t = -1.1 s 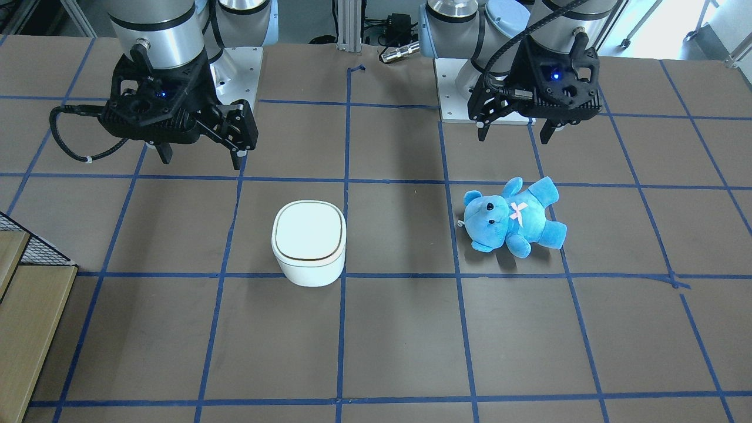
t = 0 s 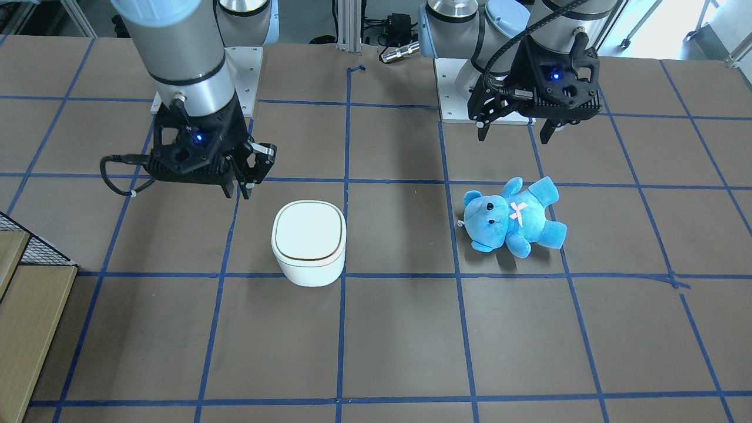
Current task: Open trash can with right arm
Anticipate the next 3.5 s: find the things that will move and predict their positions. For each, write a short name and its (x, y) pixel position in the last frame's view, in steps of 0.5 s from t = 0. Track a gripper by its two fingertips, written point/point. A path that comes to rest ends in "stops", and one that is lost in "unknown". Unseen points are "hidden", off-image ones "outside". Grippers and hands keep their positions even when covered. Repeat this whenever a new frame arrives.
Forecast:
white trash can lid: (308, 229) (308, 229) (308, 229) (308, 229) (308, 229) (311, 227) (316, 224) (321, 220)
robot's right gripper: (247, 195)/(231, 193) (280, 226)/(280, 226) (286, 227)/(285, 227) (286, 226)/(286, 226) (282, 221)/(282, 221) (271, 195)/(249, 193) (246, 178)/(182, 171) (221, 174)/(154, 167)

